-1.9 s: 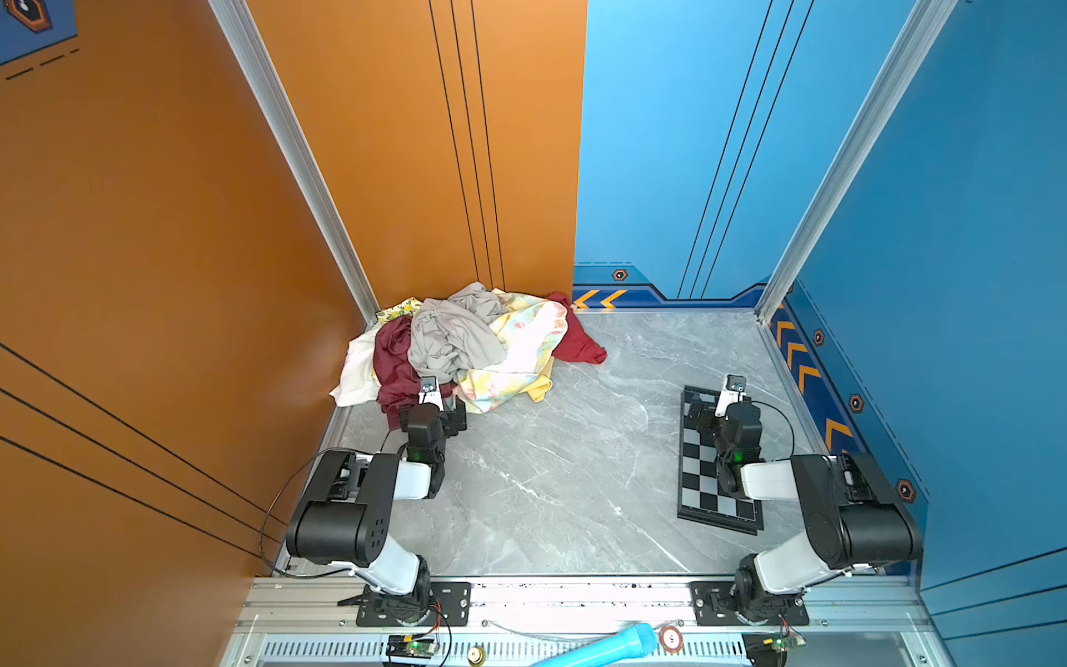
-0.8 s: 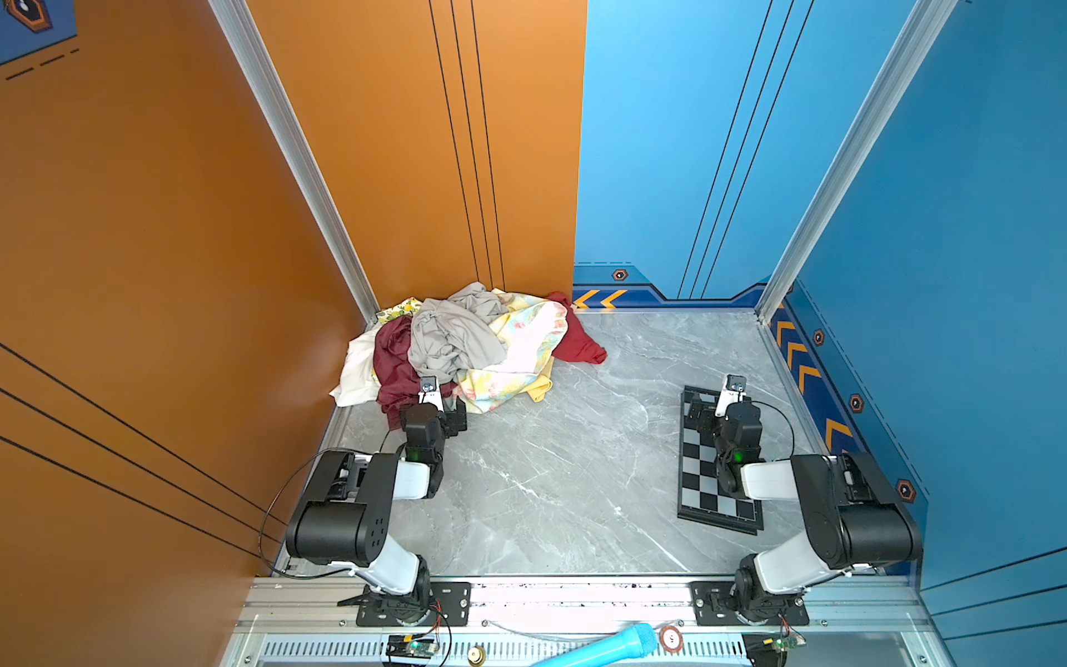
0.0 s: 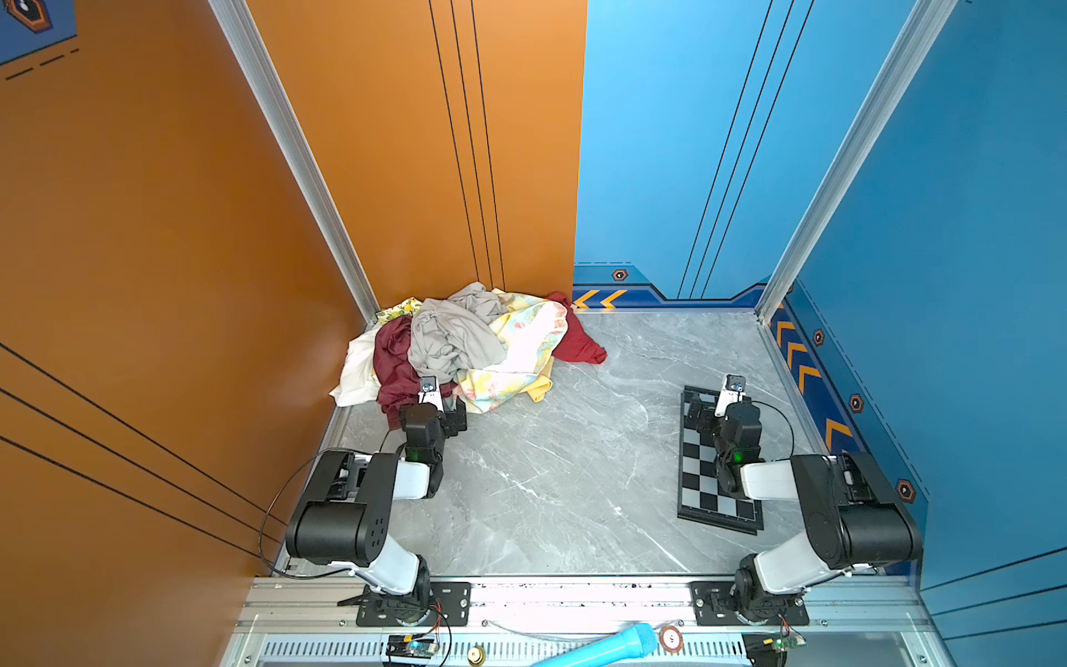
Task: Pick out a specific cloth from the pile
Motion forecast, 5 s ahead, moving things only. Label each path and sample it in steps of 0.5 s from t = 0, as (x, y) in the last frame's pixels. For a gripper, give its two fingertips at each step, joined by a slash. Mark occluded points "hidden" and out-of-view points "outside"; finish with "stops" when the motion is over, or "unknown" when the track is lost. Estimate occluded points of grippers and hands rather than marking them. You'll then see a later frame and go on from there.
red cloth: (574, 335) (574, 335) (574, 335) (574, 335) (574, 335) (574, 335) (574, 335) (574, 335) (571, 334) (565, 327) (562, 297)
left gripper: (405, 405)/(462, 402) (405, 395)/(461, 393) (399, 359)/(455, 361) (394, 350)/(450, 355) (378, 377)/(418, 369) (383, 393)/(413, 367) (428, 374)/(460, 361) (461, 363)/(491, 366) (468, 365)/(496, 370) (464, 360)/(492, 365) (462, 354)/(490, 359)
right gripper: (694, 399)/(749, 404) (694, 401)/(749, 407) (706, 367)/(763, 379) (685, 345)/(742, 357) (590, 369)/(632, 359) (581, 370)/(619, 357) (579, 354)/(602, 338) (584, 346)/(596, 330) (583, 344)/(590, 335) (580, 318)/(586, 311) (579, 263)/(585, 257)

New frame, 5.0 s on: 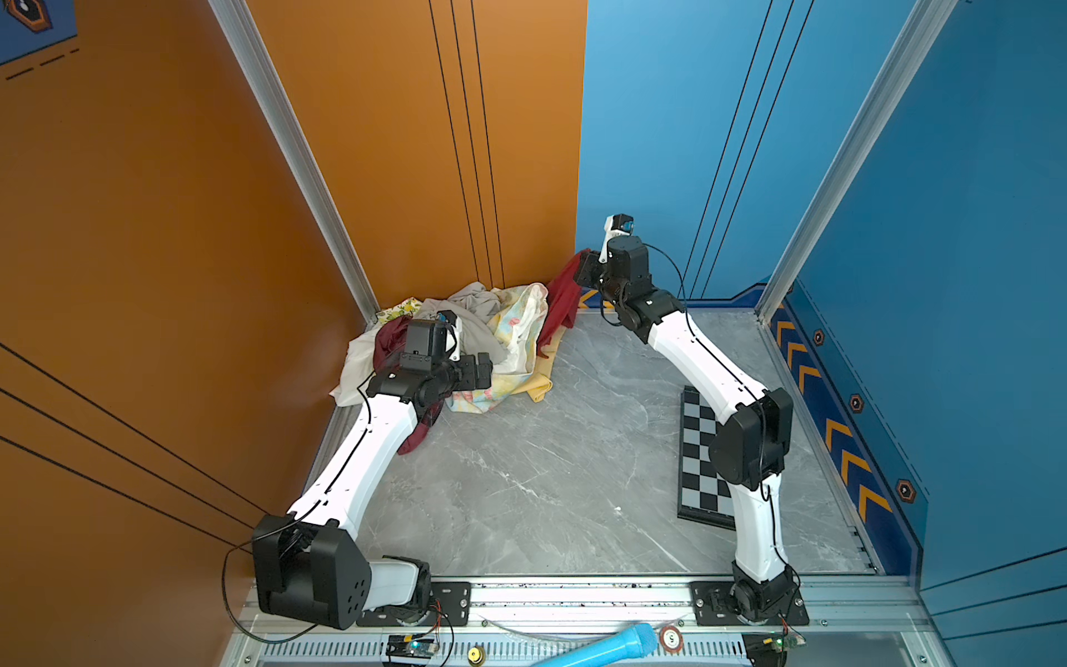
red cloth: (562, 297) (559, 287) (560, 290) (588, 284) (640, 322) (644, 372) (623, 412) (620, 431) (615, 450) (609, 458) (609, 464)
left gripper: (462, 354)/(490, 359) (501, 337)/(525, 342) (547, 324)/(567, 328) (570, 295)/(581, 300) (622, 292)/(630, 297) (624, 312)/(632, 317) (635, 366)/(643, 371) (625, 393)/(633, 397) (605, 428)/(611, 431) (603, 445)/(611, 449) (612, 442)/(622, 454)
right gripper: (579, 263)/(585, 257) (575, 218)/(581, 213) (572, 196)/(579, 191) (626, 212)/(634, 207) (669, 242)/(677, 237) (680, 272)/(689, 267) (661, 330)/(669, 325) (654, 366)/(663, 361) (646, 415)/(653, 408) (634, 439)/(640, 433) (632, 439)/(640, 430)

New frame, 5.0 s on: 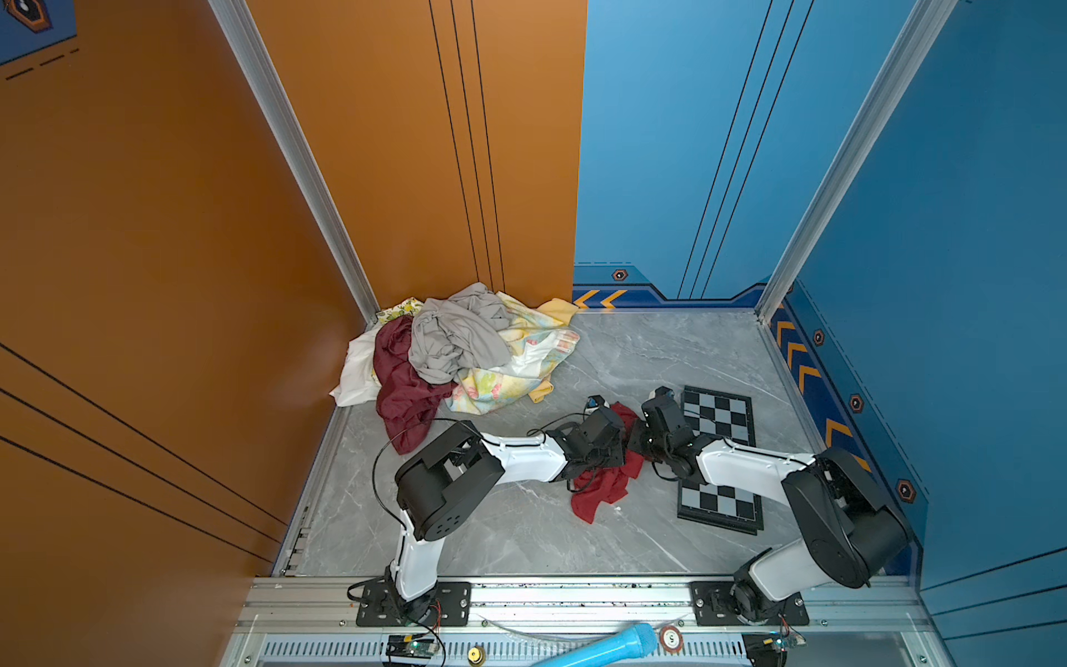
left gripper: (612, 442)/(622, 454) (615, 432)/(629, 454) (615, 435)/(634, 457) (544, 434)/(565, 447) (526, 429)/(550, 441) (513, 422)/(538, 432) (498, 419)/(528, 429) (457, 410)/(501, 415) (409, 411)/(462, 409) (394, 409)/(449, 405) (404, 409)/(459, 405)
right gripper: (632, 439)/(640, 430) (637, 432)/(650, 414) (642, 412)/(665, 399) (603, 424)/(624, 407) (594, 447)/(609, 430) (606, 456)/(621, 437) (599, 421)/(631, 412) (654, 386)/(702, 389) (691, 401)/(744, 409) (697, 410)/(752, 417) (700, 408)/(753, 414)

